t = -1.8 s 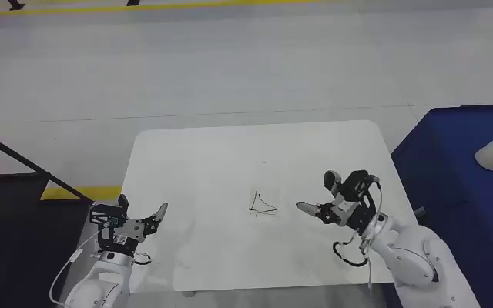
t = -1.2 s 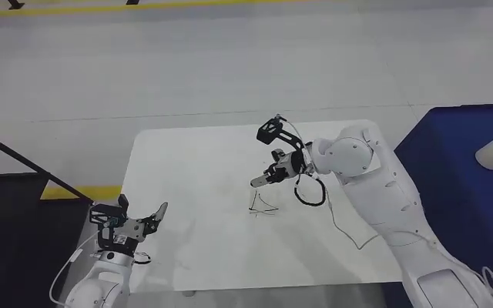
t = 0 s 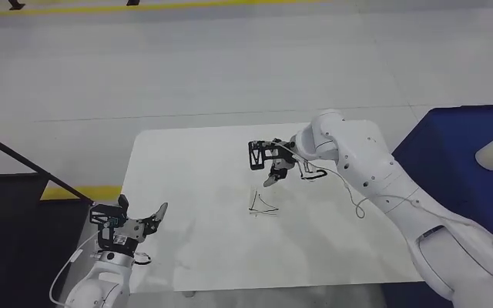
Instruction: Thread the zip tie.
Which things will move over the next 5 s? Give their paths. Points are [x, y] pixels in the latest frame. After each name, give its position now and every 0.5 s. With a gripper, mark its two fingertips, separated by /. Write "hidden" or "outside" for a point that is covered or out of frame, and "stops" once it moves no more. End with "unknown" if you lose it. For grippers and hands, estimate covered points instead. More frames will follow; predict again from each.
robot's right gripper: [266, 189]/[261, 146] [264, 209]/[249, 166] [260, 218]/[242, 175] [280, 214]/[254, 174] [273, 199]/[257, 172] [268, 195]/[257, 177] [272, 205]/[248, 167] [278, 211]/[251, 174] [260, 208]/[248, 193] [253, 209]/[241, 196] [271, 212]/[260, 201]

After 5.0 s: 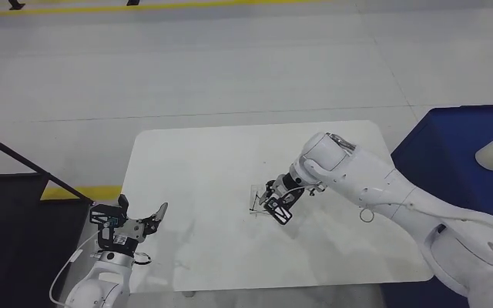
slightly bent black zip tie: [263, 210] [263, 210] [262, 211] [259, 211] [255, 213] [254, 213] [251, 213] stops
robot's right gripper: [271, 212]/[260, 201] [270, 205]/[261, 195] [263, 206]/[254, 198] [258, 207]/[250, 200] [253, 208]/[248, 202] [249, 207]/[249, 207] [252, 205]/[252, 205] [255, 206]/[254, 205] [253, 206]/[251, 204] [252, 207]/[248, 204] [248, 207]/[245, 203]

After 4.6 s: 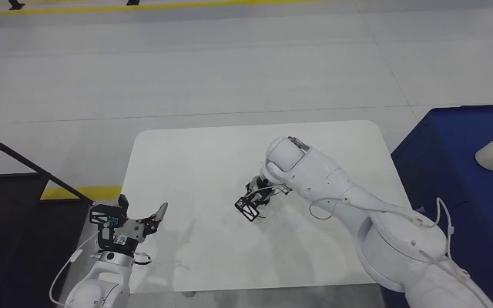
straight black zip tie: hidden hidden hidden hidden hidden hidden [237, 206] [247, 215] [245, 224] [248, 220] [252, 211]
robot's right gripper: [251, 207]/[248, 204] [248, 207]/[244, 203] [246, 208]/[241, 203] [247, 207]/[242, 202] [247, 207]/[244, 203] [244, 205]/[244, 205] [235, 207]/[235, 207] [245, 223]/[245, 222] [236, 231]/[235, 231] [245, 223]/[245, 223] [242, 220]/[242, 219]

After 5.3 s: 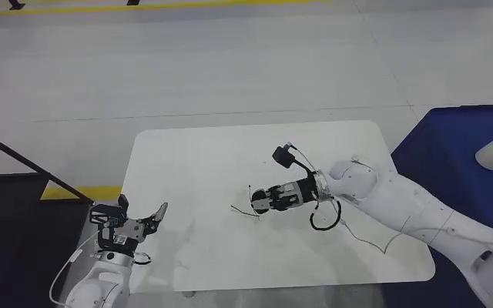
slightly bent black zip tie: [245, 213] [245, 213] [245, 213] [245, 213] [245, 213] [245, 213] [245, 213] [245, 213] [245, 213] [240, 214] [235, 216]
robot's left gripper: [121, 197]/[169, 205] [133, 198]/[178, 209] [186, 215]/[207, 239] [206, 209]/[182, 216] [203, 210]/[186, 219] stops
robot's right gripper: [251, 207]/[251, 206] [252, 217]/[252, 216] [253, 214]/[253, 214] [248, 233]/[248, 233] [250, 225]/[244, 230] [242, 184]/[256, 199] [234, 190]/[260, 195] [226, 213]/[254, 201] [219, 216]/[247, 202] [219, 223]/[238, 210] [219, 221]/[231, 214]

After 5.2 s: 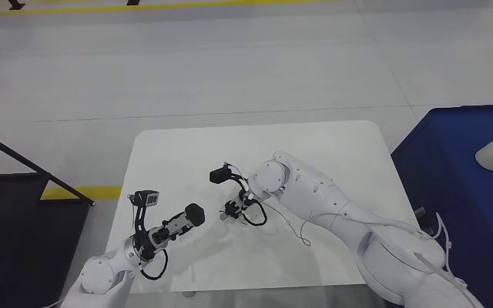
slightly bent black zip tie: [233, 216] [230, 215] [231, 213] [236, 209] [252, 216] [261, 227] [261, 241] [262, 244] [267, 233] [272, 237] [286, 261]
robot's right gripper: [220, 220]/[228, 215] [224, 214]/[225, 214] [226, 212]/[227, 212] [231, 207]/[232, 207] [238, 213]/[238, 213] [257, 231]/[257, 231] [261, 257]/[261, 257] [250, 238]/[250, 238] [252, 233]/[252, 232] [259, 236]/[259, 235] [288, 282]/[288, 280]

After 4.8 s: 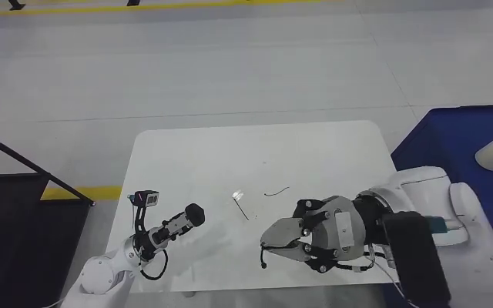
slightly bent black zip tie: [276, 248] [300, 280] [333, 233] [270, 243] [291, 246] [308, 251] [306, 260] [303, 269] [302, 267] [313, 221] [323, 176]
robot's right gripper: [261, 252]/[261, 251] [299, 290]/[299, 289] [327, 239]/[327, 236] [257, 251]/[256, 249] outside/[284, 306] [310, 268]/[311, 266] outside/[294, 306] [275, 296]/[275, 294] [300, 284]/[300, 282] [318, 143]/[318, 142] [314, 174]/[314, 173]

